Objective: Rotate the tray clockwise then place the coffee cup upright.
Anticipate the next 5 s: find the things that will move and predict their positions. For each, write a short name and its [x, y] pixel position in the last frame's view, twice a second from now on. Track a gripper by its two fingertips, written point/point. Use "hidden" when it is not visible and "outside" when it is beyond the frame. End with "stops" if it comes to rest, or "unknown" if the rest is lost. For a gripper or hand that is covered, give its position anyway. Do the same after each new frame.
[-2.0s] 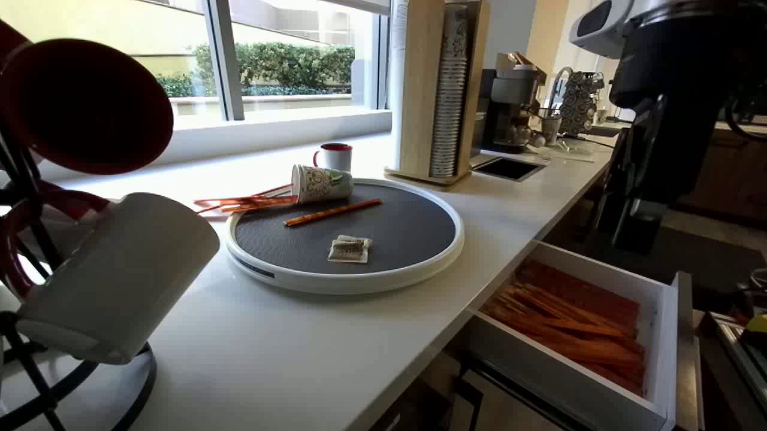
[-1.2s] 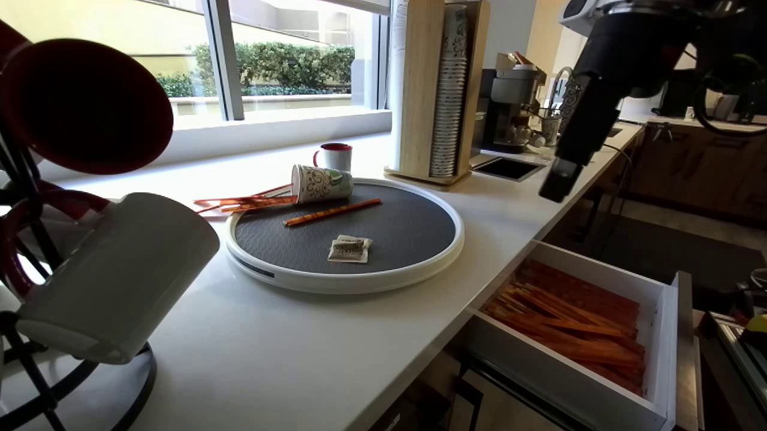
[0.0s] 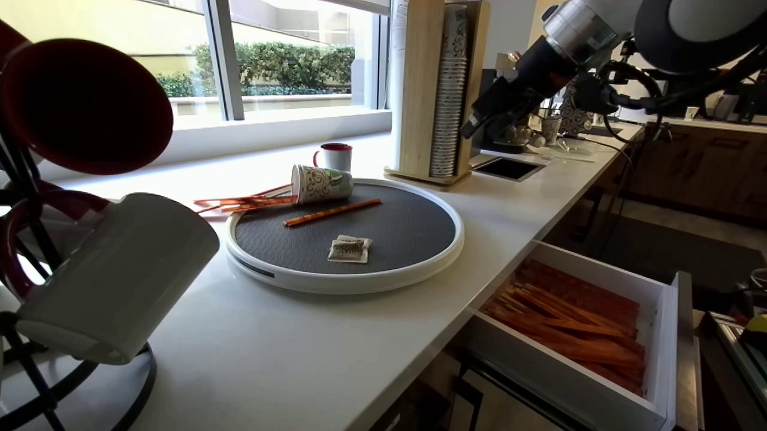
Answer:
round grey tray with white rim: [344, 232] [344, 232] [344, 232] [344, 232] [344, 232] [343, 233] [339, 233] [331, 234] [324, 235] [320, 235] [311, 232]
patterned paper coffee cup: [321, 184] [321, 184] [321, 184] [321, 184] [321, 184] [322, 184] [325, 183] [328, 182] [332, 182] [338, 182] [341, 183]
bundle of orange wrapped straws: [255, 201] [255, 201] [255, 201] [255, 201] [255, 201] [257, 200] [261, 197] [272, 193] [287, 189] [301, 187] [314, 185]
small paper sugar packets: [350, 249] [350, 249] [350, 249] [350, 249] [350, 249] [344, 249] [328, 249] [296, 247] [273, 242] [258, 236] [242, 225]
gripper: [488, 136]/[464, 137] [461, 146]/[447, 147] [430, 166]/[429, 167] [420, 177]/[420, 177] [418, 194]/[418, 194] [416, 201]/[416, 201] [419, 205]/[419, 205] [416, 216]/[416, 216] [410, 224]/[410, 224] [397, 232]/[397, 233] [371, 239]/[371, 239]

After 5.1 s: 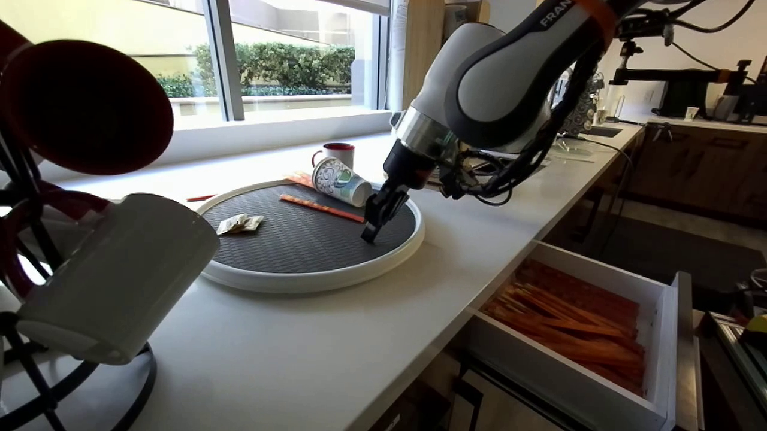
bundle of orange wrapped straws: [315, 184] [330, 186] [332, 186] [332, 186] [332, 186] [332, 186] [332, 186] [332, 186] [332, 186] hidden hidden
small paper sugar packets: [240, 224] [240, 216] [241, 215] [241, 214] [241, 214] [241, 214] [241, 214] [241, 214] [241, 214] [245, 208] [257, 200]
gripper: [366, 240]/[366, 240] [333, 240]/[332, 240] [313, 232]/[313, 232] [315, 231]/[315, 231] [327, 223]/[327, 223] [365, 220]/[365, 220] [413, 205]/[413, 205] [405, 201]/[405, 201] [392, 211]/[392, 211] [382, 217]/[382, 217] [356, 234]/[355, 234]

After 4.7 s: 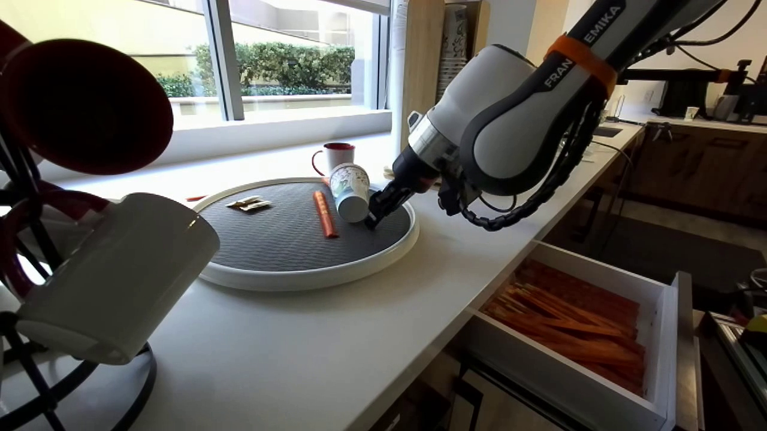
patterned paper coffee cup: [350, 192] [342, 196] [333, 200] [323, 203] stops
small paper sugar packets: [249, 204] [264, 197] [279, 191] [295, 189] [302, 188] stops
gripper: [368, 226]/[368, 226] [346, 237]/[346, 237] [320, 241]/[319, 241] [290, 243]/[290, 243] [274, 243]/[274, 244] [234, 211]/[233, 211] [273, 128]/[272, 128] [350, 95]/[337, 82] [392, 96]/[372, 63] [389, 97]/[370, 62] [389, 120]/[375, 83]

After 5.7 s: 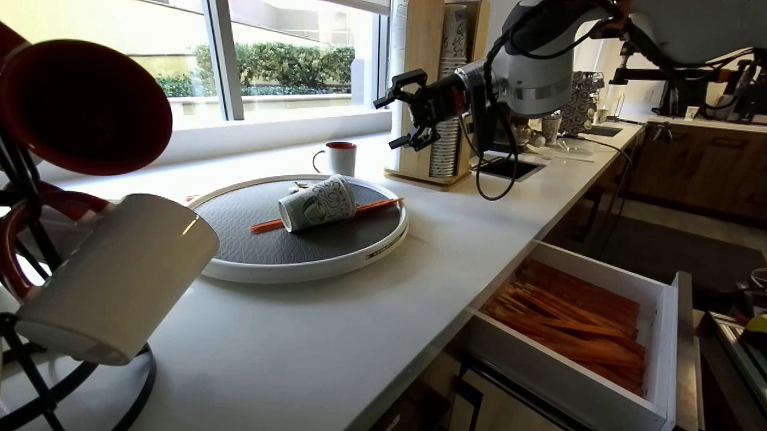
patterned paper coffee cup: [319, 204] [319, 204] [319, 204] [319, 204] [319, 204] [316, 204] [310, 205] [317, 209] [336, 207] [347, 205] [354, 203]
orange wrapped straw: [326, 215] [326, 215] [326, 215] [326, 215] [326, 215] [324, 215] [318, 215] [313, 216] [307, 217] stops
gripper: [389, 149]/[375, 112] [389, 148]/[375, 111] [379, 161]/[364, 125] [357, 182]/[340, 147] [340, 190]/[322, 155] [320, 189]/[311, 172] [312, 187]/[311, 185] [314, 192]/[312, 190] [332, 189]/[330, 188] [336, 189]/[333, 187] [341, 188]/[338, 187]

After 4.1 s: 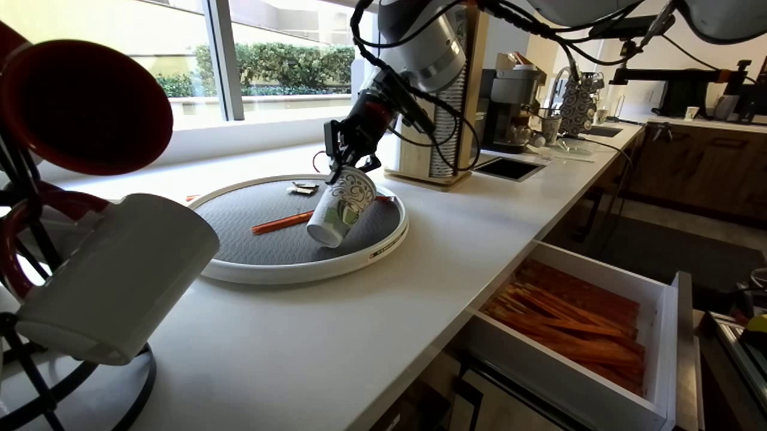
patterned paper coffee cup: [342, 206] [349, 204] [356, 202] [362, 200] [369, 196] [376, 191] [380, 185] [376, 182] [360, 175] [330, 160] [299, 148]
bundle of orange wrapped straws: [364, 199] hidden hidden hidden hidden hidden [359, 185] [352, 189] stops
small paper sugar packets: [303, 188] [298, 188] [292, 189] [285, 190] [277, 191] [266, 194] [255, 197] [246, 200] [240, 204] stops
gripper: [334, 189]/[332, 187] [337, 189]/[334, 188] [343, 187]/[341, 186] [349, 184]/[346, 183] [354, 181]/[352, 181] [363, 177]/[361, 177] [368, 174]/[366, 174] [367, 172]/[365, 172] [349, 169]/[348, 170] [328, 151]/[327, 152] [289, 143]/[289, 144]

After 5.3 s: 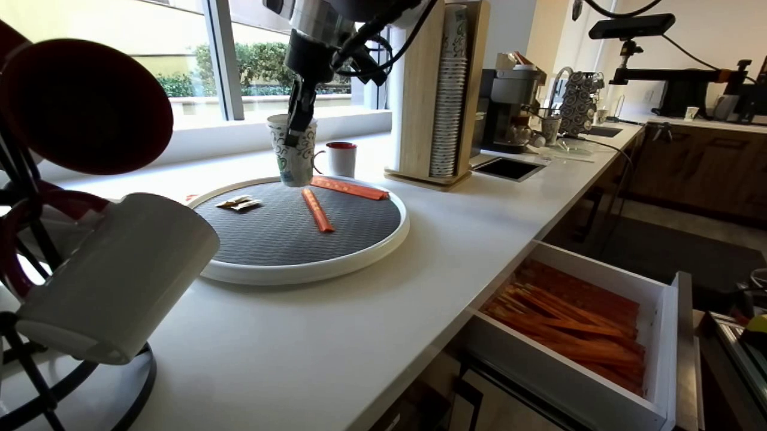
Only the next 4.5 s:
patterned paper coffee cup: [294, 150] [268, 161] [243, 172] [241, 184] [240, 195] stops
gripper: [291, 143]/[291, 145] [271, 155]/[272, 157] [249, 167]/[251, 169] [257, 177]/[259, 178] [254, 185]/[259, 188] [235, 167]/[267, 181] [225, 103]/[260, 125] [269, 34]/[283, 47] [316, 58]/[318, 58] [337, 102]/[329, 94]

